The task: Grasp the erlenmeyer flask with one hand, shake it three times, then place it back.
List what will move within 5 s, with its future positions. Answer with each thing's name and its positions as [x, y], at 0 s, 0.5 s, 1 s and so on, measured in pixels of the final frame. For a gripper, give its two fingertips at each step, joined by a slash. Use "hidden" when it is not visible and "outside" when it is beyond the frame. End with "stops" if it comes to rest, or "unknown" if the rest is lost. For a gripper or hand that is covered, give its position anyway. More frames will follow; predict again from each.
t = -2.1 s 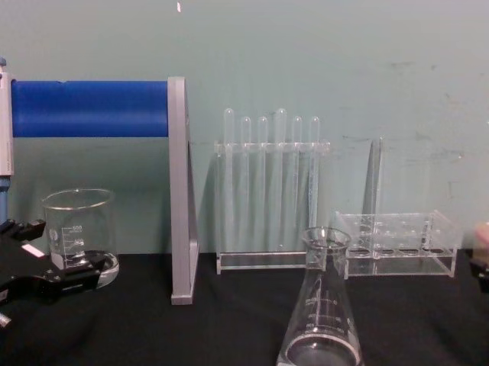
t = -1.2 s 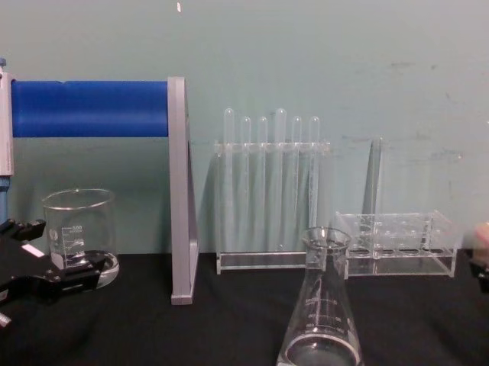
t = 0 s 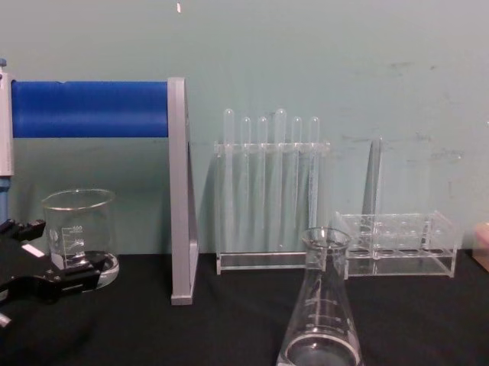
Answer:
glass erlenmeyer flask: [322, 311] [322, 311] [322, 311] [322, 311] [322, 311] [322, 311] [322, 311] [322, 311] [323, 311] [325, 298] [327, 271]
robot's right gripper: outside [479, 312]/outside [406, 320]/[454, 284] [344, 309]/[394, 272] [300, 290]/[350, 255] [275, 275]/[327, 245] [274, 274]/[326, 244] [283, 267]/[316, 249] [289, 265]/[312, 251] [293, 254]/[316, 241] [294, 207]/[318, 194]

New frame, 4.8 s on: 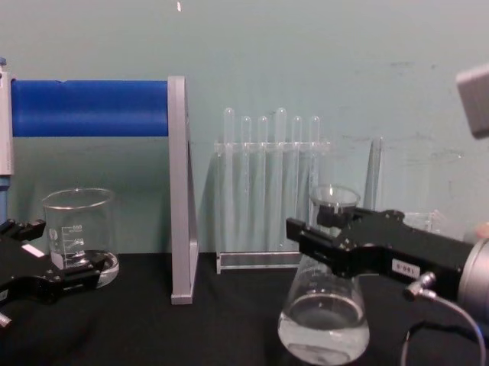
glass erlenmeyer flask: [326, 279] [328, 258] [291, 258] [222, 279] [233, 273] [319, 239] [319, 236] [294, 243] [268, 249] [222, 272] [268, 255]
robot's right gripper: [292, 223]/[316, 210] [298, 194]/[322, 182] [266, 193]/[291, 181] [180, 214]/[208, 199] [178, 212]/[205, 198] [290, 181]/[314, 171] [357, 167]/[381, 159] [321, 170]/[345, 162] [237, 185]/[263, 176] [184, 205]/[211, 193] [232, 194]/[257, 183]

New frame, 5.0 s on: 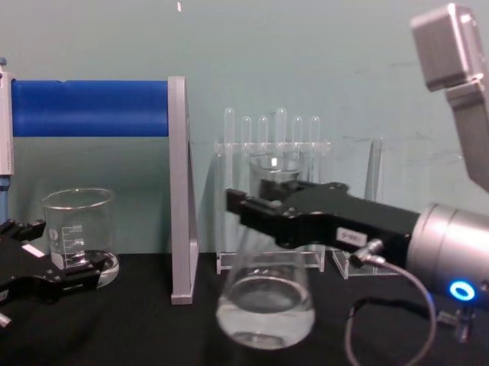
glass erlenmeyer flask: [268, 255] [351, 227] [390, 221] [345, 226] [299, 230] [246, 251] [222, 267] [278, 242] [339, 228] [382, 220] [381, 222]
robot's right gripper: [232, 194]/[257, 183] [319, 175]/[343, 166] [362, 169]/[386, 161] [333, 169]/[357, 160] [274, 168]/[299, 159] [210, 187]/[236, 176] [179, 202]/[206, 188] [242, 183]/[267, 172] [313, 171]/[337, 162] [361, 167]/[385, 159] [356, 168]/[380, 160]

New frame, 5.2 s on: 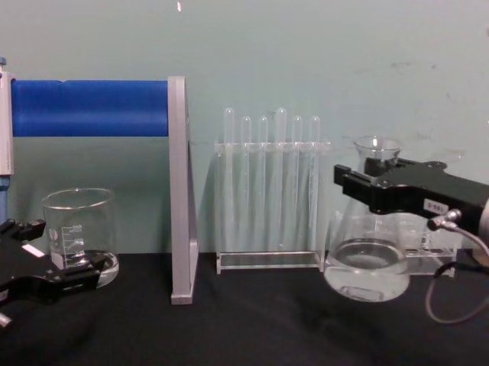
glass erlenmeyer flask: [369, 223] [331, 232] [313, 246] [307, 275] [303, 297] [303, 305] [303, 308] stops
robot's right gripper: [337, 170]/[361, 161] [292, 177]/[317, 168] [280, 190]/[305, 180] [272, 220]/[296, 210] [268, 245]/[291, 234] [267, 253]/[291, 242] [267, 259]/[291, 247] [266, 261]/[290, 249] [258, 265]/[297, 246] [252, 269]/[305, 243] [256, 270]/[309, 244]

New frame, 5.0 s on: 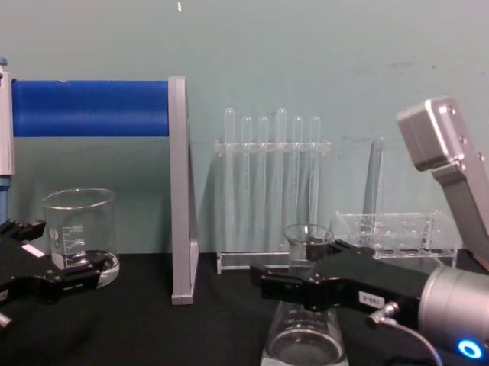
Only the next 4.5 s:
robot's right gripper: [256, 270]/[309, 244] [286, 296]/[339, 268] [340, 307]/[394, 276] [409, 257]/[467, 236] [407, 239]/[466, 216] stops

